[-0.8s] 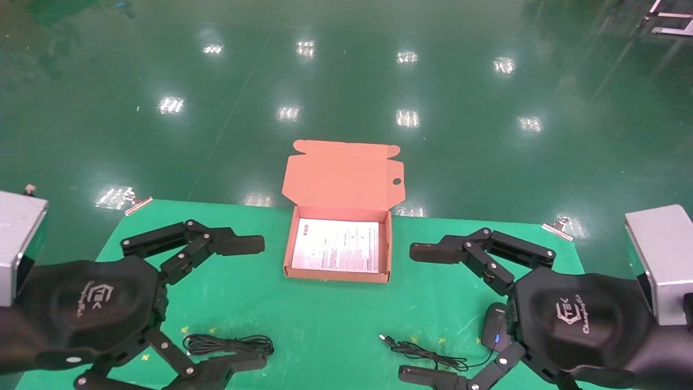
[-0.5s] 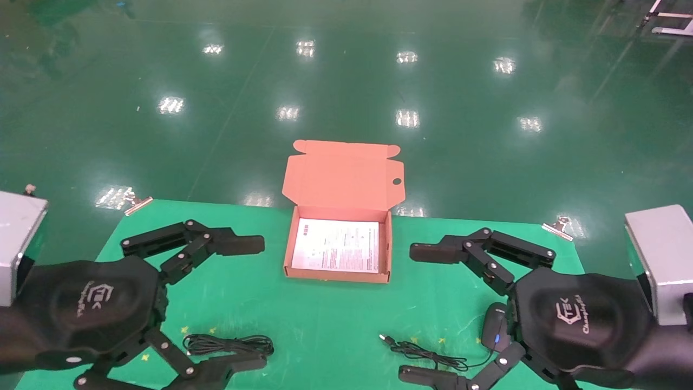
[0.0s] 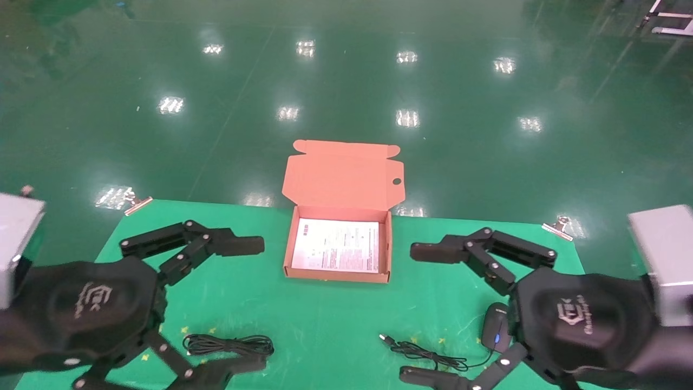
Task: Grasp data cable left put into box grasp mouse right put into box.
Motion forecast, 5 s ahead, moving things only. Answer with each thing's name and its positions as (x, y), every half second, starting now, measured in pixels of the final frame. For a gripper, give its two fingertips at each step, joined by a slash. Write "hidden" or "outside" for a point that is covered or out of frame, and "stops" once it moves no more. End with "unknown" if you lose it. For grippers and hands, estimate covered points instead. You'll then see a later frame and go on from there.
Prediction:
coiled black data cable: (228, 346) (228, 346) (228, 346) (228, 346) (228, 346) (228, 346) (229, 346) (229, 346) (227, 334) (217, 277) (218, 210)
black wired mouse: (496, 327) (496, 327) (496, 327) (496, 327) (496, 327) (496, 327) (496, 327) (496, 327) (494, 323) (487, 300) (458, 249)
robot's left gripper: (253, 365)/(256, 273) outside/(259, 338) outside/(233, 339) (209, 376)/(225, 328) (225, 373)/(231, 328) (229, 371)/(231, 329) (229, 371)/(232, 330) (231, 367)/(233, 335) (233, 357)/(234, 345) (222, 319)/(223, 313) (222, 211)/(222, 206)
robot's right gripper: (414, 385)/(414, 292) outside/(428, 365) outside/(462, 367) outside/(463, 358) outside/(460, 356) outside/(454, 347) outside/(452, 347) (459, 386)/(453, 353) (456, 376)/(453, 364) (454, 338)/(453, 335) (428, 200)/(428, 197)

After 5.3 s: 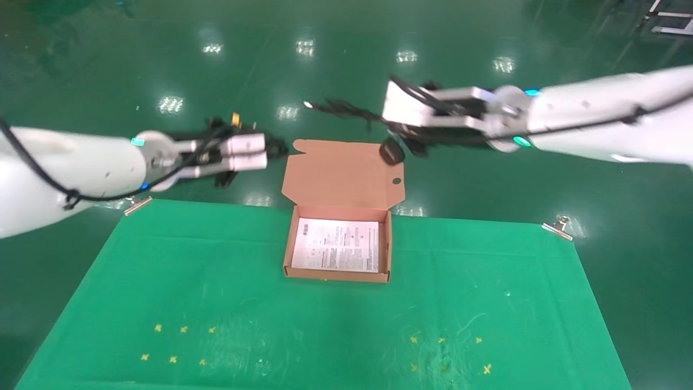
coiled black data cable: (245, 148) (260, 118) (202, 149) (193, 148) (183, 147) (183, 147) (206, 157) (258, 181) (298, 205) (338, 229) (347, 235)
black wired mouse: (391, 149) (366, 149) (371, 182) (344, 215) (317, 248) (327, 256) (333, 258) (338, 258) stops
robot's left gripper: (241, 165)/(241, 159) (249, 137)/(248, 132) (200, 157)/(199, 152) (177, 159)/(176, 154) (176, 160)/(176, 154) (177, 160)/(176, 155) (203, 169)/(202, 164) (272, 195)/(272, 191) (326, 224)/(327, 219) (343, 233)/(343, 227) (331, 208)/(332, 196)
robot's right gripper: (389, 134)/(389, 131) (362, 98)/(362, 95) (352, 132)/(352, 129) (328, 182)/(328, 179) (318, 219)/(318, 217) (344, 239)/(345, 237) (353, 232)/(355, 226) (408, 205)/(414, 185) (475, 230)/(485, 191) (494, 241)/(506, 195) (493, 223)/(505, 176)

